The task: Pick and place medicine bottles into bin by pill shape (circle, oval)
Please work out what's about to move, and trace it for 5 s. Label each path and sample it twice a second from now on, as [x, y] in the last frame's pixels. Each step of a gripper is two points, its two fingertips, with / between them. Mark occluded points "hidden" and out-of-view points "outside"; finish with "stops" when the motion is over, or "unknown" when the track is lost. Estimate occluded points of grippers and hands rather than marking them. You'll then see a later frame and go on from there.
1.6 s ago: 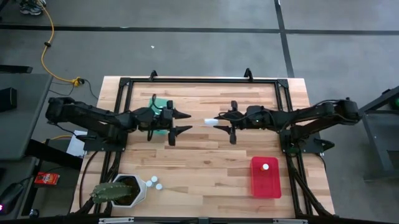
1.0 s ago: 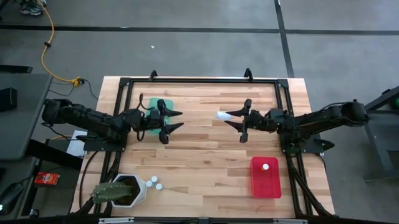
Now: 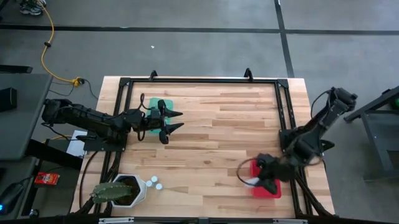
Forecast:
wide white medicine bottle: [253, 182] [256, 179] [259, 177] stops
robot's left gripper: [183, 114]/[184, 123] [183, 114]/[184, 123] [183, 114]/[184, 123] [183, 114]/[184, 123] [183, 114]/[184, 123] [183, 114]/[184, 123] [184, 117]/[184, 126] [184, 116]/[184, 126] [184, 117]/[184, 125] [187, 130]/[187, 139] [172, 169]/[168, 179]
robot's right gripper: [254, 183]/[255, 178] [265, 181]/[268, 177] [264, 178]/[268, 173] [259, 176]/[263, 168] [233, 146]/[237, 137] [219, 128]/[219, 117] stops

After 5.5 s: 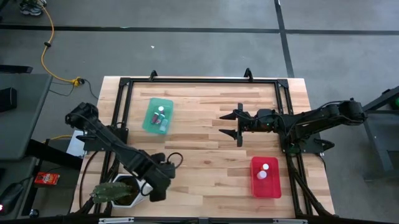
clear white-capped pill bottle: hidden hidden hidden hidden hidden hidden [195, 153] [205, 132] [201, 129] [196, 125] [176, 118]
robot's left gripper: [167, 176]/[167, 186] [162, 186]/[160, 196] [163, 181]/[160, 191] [161, 182]/[159, 192] [160, 184]/[158, 191] [164, 177]/[162, 182] [196, 149]/[195, 154] [202, 125]/[202, 129] [197, 126]/[197, 131] [197, 125]/[197, 130] [167, 110]/[169, 113]

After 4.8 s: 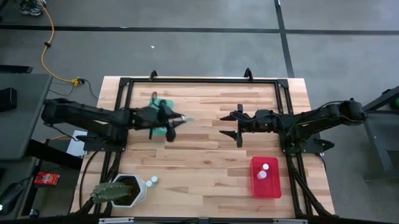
clear white-capped pill bottle: [187, 119] [160, 116] hidden hidden hidden hidden [155, 114] hidden hidden [155, 114] [155, 114]
robot's left gripper: [185, 117]/[186, 121] [147, 111]/[150, 113] [149, 113]/[152, 116] [155, 113]/[158, 116] [155, 114]/[158, 117] [154, 112]/[158, 117] [167, 97]/[172, 103] [192, 111]/[193, 119] [187, 117]/[187, 125] [187, 117]/[187, 125] [188, 131]/[189, 138]

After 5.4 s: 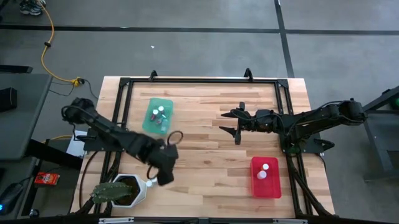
clear white-capped pill bottle: [155, 180] hidden hidden hidden hidden hidden hidden [187, 142] [203, 123] [188, 121] [172, 119]
robot's left gripper: [170, 162]/[172, 169] [157, 175]/[160, 183] [155, 175]/[158, 182] [155, 176]/[157, 183] [155, 175]/[157, 182] [154, 175]/[155, 179] [161, 165]/[162, 169] [185, 139]/[186, 143] [199, 120]/[201, 124] [199, 116]/[200, 120] [182, 110]/[184, 114]

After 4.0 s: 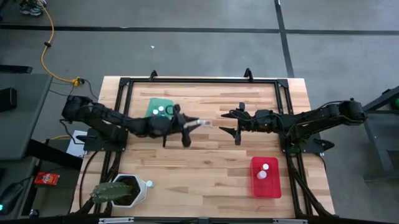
clear white-capped pill bottle: [203, 123] [188, 121] [172, 119] [160, 117] hidden hidden [150, 128] hidden hidden hidden hidden
robot's left gripper: [199, 120]/[201, 124] [199, 116]/[200, 120] [182, 110]/[184, 114] [149, 117]/[152, 120] [150, 124]/[152, 128] [151, 122]/[153, 128] [166, 116]/[170, 124] [184, 120]/[187, 129] [183, 122]/[184, 130] [183, 122]/[184, 131] [185, 128]/[187, 135]

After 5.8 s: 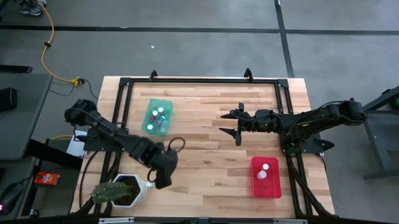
white-capped bottle of teal pills: [150, 184] hidden hidden hidden hidden hidden [193, 148] [197, 142] [202, 132] [205, 127] [205, 128]
robot's left gripper: [167, 167]/[168, 173] [158, 177]/[158, 187] [152, 178]/[153, 189] [149, 179]/[150, 189] [150, 180]/[150, 187] [152, 180]/[152, 184] [176, 159]/[175, 163] [198, 134]/[198, 138] [200, 124]/[200, 128] [200, 125]/[201, 130] [200, 127]/[201, 131]

